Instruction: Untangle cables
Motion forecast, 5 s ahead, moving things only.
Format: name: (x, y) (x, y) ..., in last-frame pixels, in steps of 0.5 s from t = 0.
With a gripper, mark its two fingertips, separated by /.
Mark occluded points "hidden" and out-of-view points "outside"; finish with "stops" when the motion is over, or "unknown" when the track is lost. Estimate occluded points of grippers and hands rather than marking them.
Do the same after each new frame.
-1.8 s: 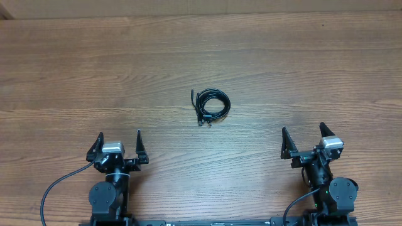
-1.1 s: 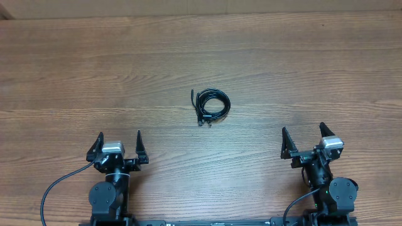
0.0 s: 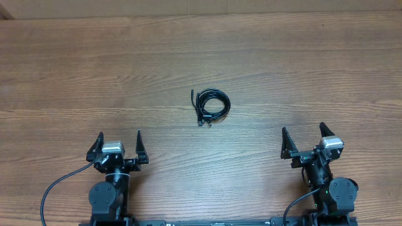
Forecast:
black cable 1: (211, 105) (211, 105) (211, 105) (211, 105) (212, 105) (215, 105) (217, 104) (217, 104) (212, 93) (205, 83) (198, 92)
black cable 2: (211, 105) (211, 105) (211, 105) (211, 105) (212, 105) (215, 105) (217, 104) (217, 104) (212, 92) (203, 83) (192, 94)
black cable 3: (211, 105) (211, 105) (211, 105) (211, 105) (212, 105) (215, 105) (217, 104) (217, 104) (212, 93) (205, 83) (198, 92)
robot's left gripper: (103, 134)/(138, 132) (142, 127)/(166, 144) (121, 103)/(154, 98) (161, 109)/(194, 103) (196, 111)/(208, 108) (207, 100)/(207, 100) (199, 103)/(211, 100) (203, 103)/(208, 102) (221, 75)/(221, 75) (208, 41)/(208, 41) (203, 62)/(203, 62)

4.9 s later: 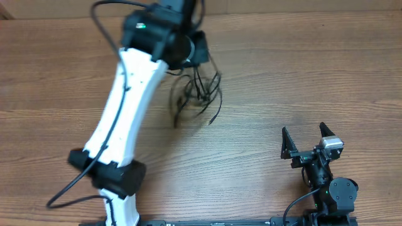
black cable 1: (198, 91) (199, 98) (200, 106) (201, 113) (195, 116) (192, 116) (191, 116) (189, 112) (196, 74) (208, 28) (208, 32)
black cable 2: (192, 92) (190, 102) (187, 112) (185, 122) (176, 123) (174, 122) (171, 122) (165, 119) (162, 111) (157, 107) (157, 107)
black cable 3: (198, 91) (199, 98) (200, 105) (201, 112) (202, 113) (202, 113) (202, 113) (201, 112) (199, 106) (200, 100) (200, 100)
robot's left gripper: (197, 58)/(197, 58) (204, 29)/(204, 28) (189, 73)/(189, 73) (180, 73)/(198, 72) (176, 102)/(197, 103) (170, 110)/(193, 113) (162, 115)/(179, 118) (163, 120)/(163, 120) (184, 41)/(184, 41) outside (192, 19)/(192, 19)

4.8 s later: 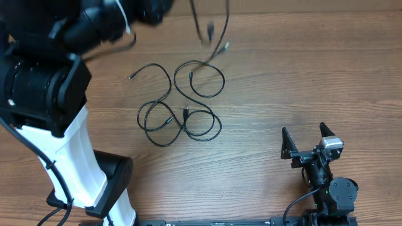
black cable 1: (209, 22) (207, 46) (205, 71) (202, 95) (182, 105) (176, 111) (176, 111) (176, 111) (176, 111) (176, 111) (186, 82)
robot's left gripper: outside (190, 25)/(190, 25) (202, 39)/(202, 39) (203, 53)/(203, 53) (147, 79)/(148, 79) (145, 85)/(161, 82) (188, 91)/(202, 90) (198, 97)/(212, 95) (204, 96)/(213, 94) (204, 100)/(211, 98) (207, 92)/(207, 92)

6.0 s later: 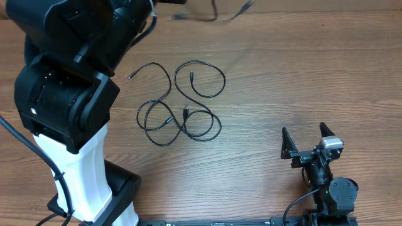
black cable 1: (212, 8) (139, 25) (106, 23) (83, 26) (66, 39) (66, 38) (63, 38) (62, 38) (61, 39) (59, 40) (54, 41)
robot's left gripper: outside outside outside outside (7, 50)/(25, 35) (31, 46)/(50, 32) (39, 62)/(40, 61) outside (28, 59)/(47, 45) (43, 61)/(43, 61) (18, 53)/(19, 51)

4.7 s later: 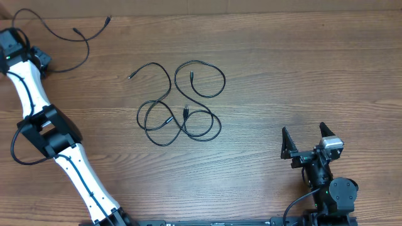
robot's left gripper: (38, 65)/(38, 65) (12, 60)/(22, 35) (31, 47)/(43, 30) (84, 46)/(104, 43) (71, 52)/(90, 50) (83, 54)/(83, 53) (79, 23)/(79, 23) (76, 33)/(92, 21) (109, 22)/(132, 7) (158, 72)/(188, 74) (162, 89)/(181, 90)

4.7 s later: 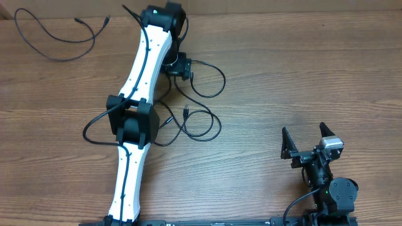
black cable 2: (157, 107) (157, 107) (154, 102) (147, 88) (136, 82) (111, 105) (109, 105) stops
black cable 3: (200, 100) (200, 100) (198, 99) (188, 94) (181, 90) stops
robot's left gripper: (159, 79)/(183, 81) (164, 90)/(174, 91) (160, 67)/(160, 67) outside (131, 20)/(132, 19) (138, 43)/(155, 37) (126, 46)/(142, 41) (107, 83)/(142, 70) (124, 106)/(152, 87) (132, 114)/(152, 95) (102, 109)/(127, 95)

